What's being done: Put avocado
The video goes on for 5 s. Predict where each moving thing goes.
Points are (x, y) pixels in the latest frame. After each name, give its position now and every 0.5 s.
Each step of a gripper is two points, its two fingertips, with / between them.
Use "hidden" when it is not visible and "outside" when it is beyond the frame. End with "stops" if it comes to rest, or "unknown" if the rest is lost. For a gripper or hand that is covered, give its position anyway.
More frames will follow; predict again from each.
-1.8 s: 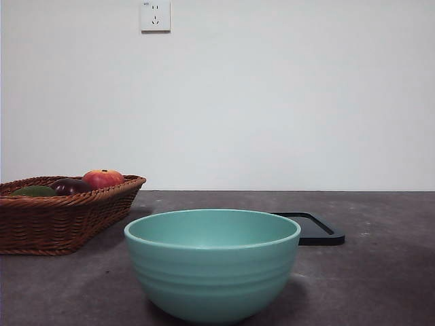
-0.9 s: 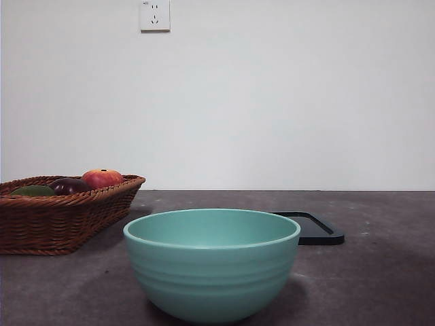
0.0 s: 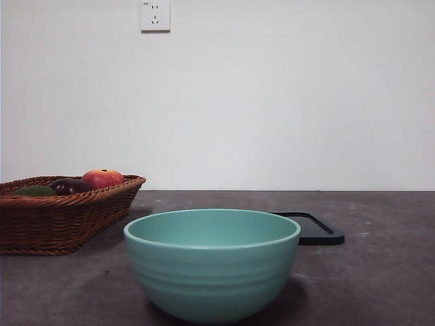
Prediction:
green avocado: (34, 202) (34, 202) (34, 202) (34, 202) (34, 202) (34, 202) (34, 202) (33, 197) (41, 143) (121, 68) (206, 129)
left gripper: outside outside outside outside (0, 58)/(58, 41) (0, 124)/(65, 111) (0, 207)/(73, 199) (3, 215)/(67, 213) (25, 156)/(71, 153) (108, 96)/(159, 77) (181, 150)/(247, 143)

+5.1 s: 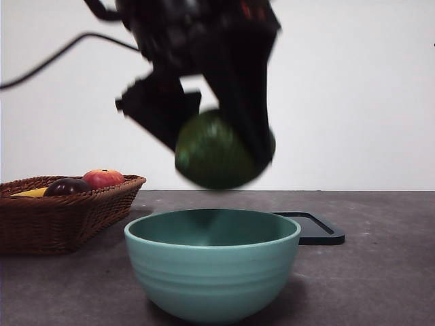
green avocado: (224, 149) (209, 224) (210, 239) (205, 250) (210, 254) (211, 255) (209, 255) (208, 255) (208, 255) (214, 253) (214, 206)
teal ribbed bowl: (212, 265) (212, 265) (212, 265) (209, 265) (210, 265) (210, 266) (210, 266) (210, 266) (210, 266) (216, 265) (215, 215)
left gripper: (196, 168)/(266, 165) (188, 241)/(246, 251) (185, 256)/(242, 266) (175, 263)/(257, 266) (171, 148)/(267, 124) outside outside outside outside outside outside
right gripper: outside outside outside outside outside outside outside (296, 2)/(356, 74) (265, 164)/(344, 193) (271, 249)/(310, 253) (271, 211)/(278, 211)

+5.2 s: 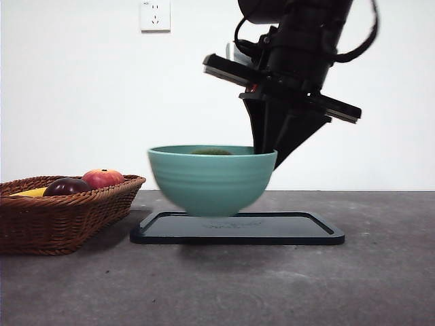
green avocado: (211, 173) (222, 198) (223, 202) stops
teal ribbed bowl: (212, 179) (222, 203) stops
right gripper: (262, 175)/(268, 175) (256, 198)/(262, 200) (257, 158)/(313, 160) outside outside outside outside outside outside outside outside

